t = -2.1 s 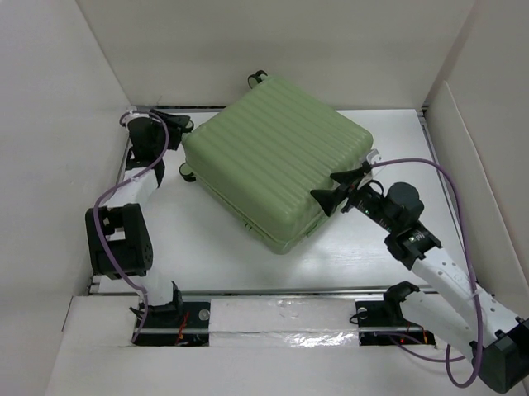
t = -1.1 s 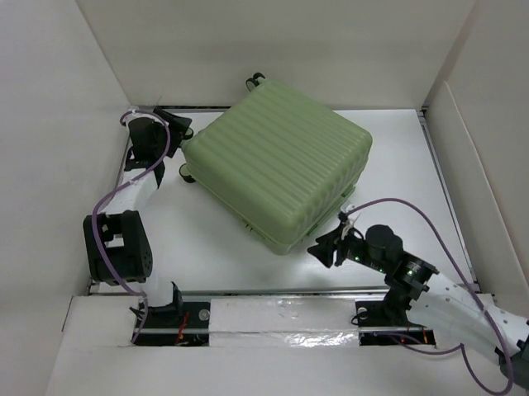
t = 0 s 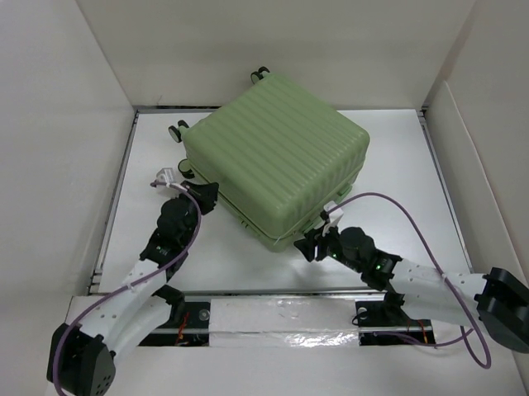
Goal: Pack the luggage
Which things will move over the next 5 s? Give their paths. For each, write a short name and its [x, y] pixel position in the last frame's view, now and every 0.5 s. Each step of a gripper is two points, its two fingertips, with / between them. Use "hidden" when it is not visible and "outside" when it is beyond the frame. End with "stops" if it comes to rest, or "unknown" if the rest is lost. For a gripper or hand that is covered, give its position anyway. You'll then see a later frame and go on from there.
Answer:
green hard-shell suitcase: [274, 159] [274, 158] [274, 158] [274, 158] [274, 158] [274, 158] [274, 158] [274, 158] [274, 158] [281, 158] [289, 156]
robot's left gripper: [213, 183]/[215, 182] [232, 218]/[234, 217] [236, 220]/[238, 220] [237, 218]/[239, 218] [238, 218]/[240, 218] [238, 218]/[241, 218] [240, 216]/[242, 216] [244, 217]/[246, 218] [247, 219]/[249, 219] [270, 227]/[272, 228] [285, 223]/[298, 227]
robot's right gripper: [294, 241]/[304, 234] [292, 238]/[300, 233] [282, 240]/[294, 230] [284, 235]/[301, 225] [285, 225]/[298, 215] [285, 225]/[291, 220] [291, 248]/[295, 241] [287, 247]/[300, 236] [288, 237]/[295, 232] [295, 246]/[296, 245] [294, 244]/[296, 243]

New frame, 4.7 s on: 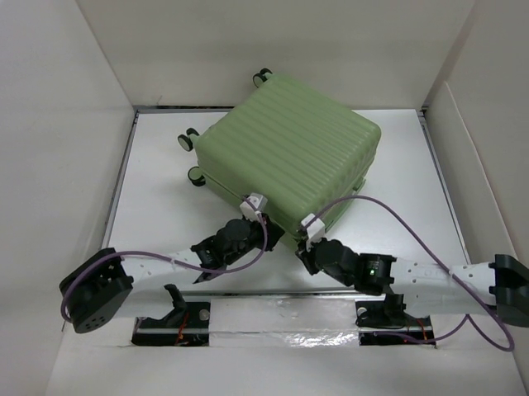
green hard-shell suitcase: [287, 158] [291, 155] [290, 158] [290, 158] [287, 159] [273, 159] [275, 154] [288, 152] [292, 154] stops
robot's left gripper: [282, 227]/[284, 228] [250, 200]/[274, 200] [179, 128]/[199, 109] [192, 135]/[210, 118] [196, 129]/[203, 118] [169, 169]/[174, 158] [228, 197]/[229, 196] [202, 176]/[223, 162] [194, 171]/[211, 152] [202, 159]/[213, 140] [199, 148]/[202, 134]
robot's right gripper: [293, 255]/[295, 253] [288, 246]/[289, 245] [282, 250]/[282, 250] [281, 250]/[281, 250] [279, 249]/[279, 249] [304, 244]/[304, 244] [266, 237]/[266, 237] [330, 230]/[330, 230] [326, 232]/[326, 232] stops

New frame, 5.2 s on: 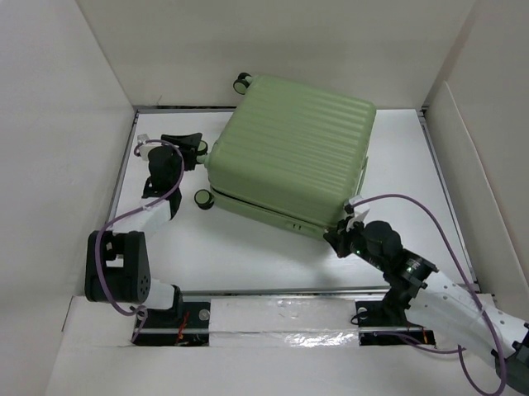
green hard-shell suitcase: [292, 154] [286, 154] [264, 155] [282, 159] [271, 154] [303, 152] [303, 153] [302, 153] [301, 153] stops
robot's left gripper: [198, 146]/[200, 134] [190, 145]/[192, 136] [165, 168]/[170, 158] [192, 177]/[198, 168] [184, 174]/[189, 164] [234, 194]/[236, 194] [210, 192]/[227, 181] [210, 166]/[224, 148] [217, 149]/[222, 137] [216, 150]/[221, 139] [216, 154]/[222, 145]
robot's right gripper: [322, 235]/[322, 235] [315, 229]/[315, 229] [304, 225]/[304, 225] [332, 228]/[332, 228] [307, 226]/[307, 226] [346, 218]/[346, 218] [338, 224]/[338, 224] [334, 225]/[334, 225] [333, 226]/[333, 226] [339, 227]/[339, 227] [339, 229]/[339, 229]

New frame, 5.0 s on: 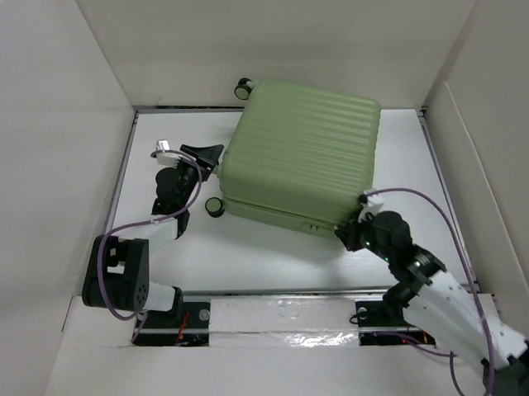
green hard-shell suitcase: [299, 157] [287, 151] [287, 145] [262, 139] [262, 139] [262, 139] [262, 139] [261, 138] [260, 137] [259, 137] [267, 143]
robot's left gripper: [214, 154]/[219, 145] [203, 157]/[211, 147] [206, 162]/[213, 153] [230, 171]/[231, 170] [232, 193]/[233, 193] [240, 212]/[252, 215] [247, 206]/[255, 209] [253, 206]/[256, 208] [257, 208]/[259, 209] [273, 215]/[275, 216] [233, 197]/[236, 197]
robot's right gripper: [335, 229]/[335, 229] [321, 218]/[321, 218] [322, 214]/[322, 214] [319, 189]/[319, 189] [315, 204]/[315, 204] [311, 195]/[323, 192] [308, 184]/[318, 185] [307, 182]/[314, 185] [307, 181]/[309, 184] [307, 182]/[309, 185] [322, 191]/[323, 194]

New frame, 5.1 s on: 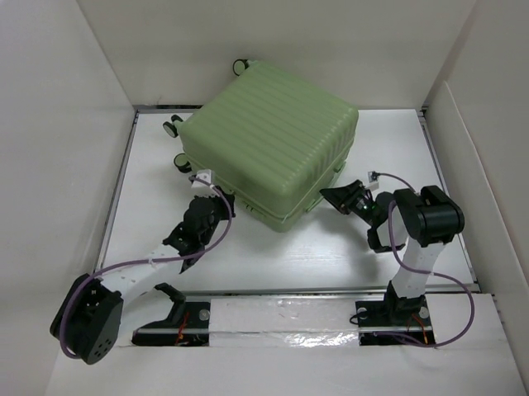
green hard-shell suitcase: [268, 144] [294, 157] [302, 161] [297, 161] [263, 160] [261, 151] [267, 149] [267, 148] [268, 149] [269, 149] [279, 144]
robot's left gripper: [229, 194]/[232, 194] [179, 166]/[180, 164] [178, 117]/[184, 110] [216, 144]/[221, 139] [195, 181]/[201, 177] [222, 186]/[228, 184] [236, 187]/[238, 187] [228, 189]/[241, 188] [246, 210]/[260, 213] [253, 206]/[263, 209] [288, 200]/[295, 200]
robot's right gripper: [323, 191]/[325, 194] [360, 199]/[362, 202] [383, 174]/[397, 178] [370, 160]/[375, 161] [325, 125]/[333, 124] [269, 102]/[290, 89] [318, 201]/[318, 201] [302, 213]/[311, 205] [298, 201]/[303, 197] [300, 202]/[300, 202] [300, 217]/[300, 217]

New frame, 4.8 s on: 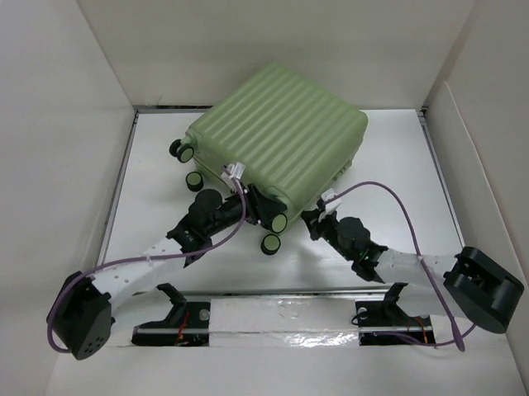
green hard-shell suitcase: [275, 146] [287, 139] [283, 139] [283, 139] [283, 139] [283, 138] [283, 136] [283, 134] [285, 142] [285, 147] [284, 148]
robot's left gripper: [278, 203]/[286, 205] [303, 198]/[310, 198] [289, 193]/[297, 193] [290, 192]/[297, 193] [289, 191]/[296, 192] [287, 189]/[294, 189] [295, 190]/[302, 190] [294, 189]/[301, 189] [296, 151]/[316, 152] [171, 153]/[201, 143] [171, 166]/[205, 165]
robot's right gripper: [297, 214]/[297, 214] [308, 215]/[308, 215] [303, 233]/[303, 233] [306, 230]/[320, 223] [301, 212]/[312, 204] [301, 212]/[301, 212] [296, 216]/[296, 216] [278, 214]/[278, 214] [279, 223]/[279, 223] [277, 242]/[277, 242] [274, 254]/[289, 238]

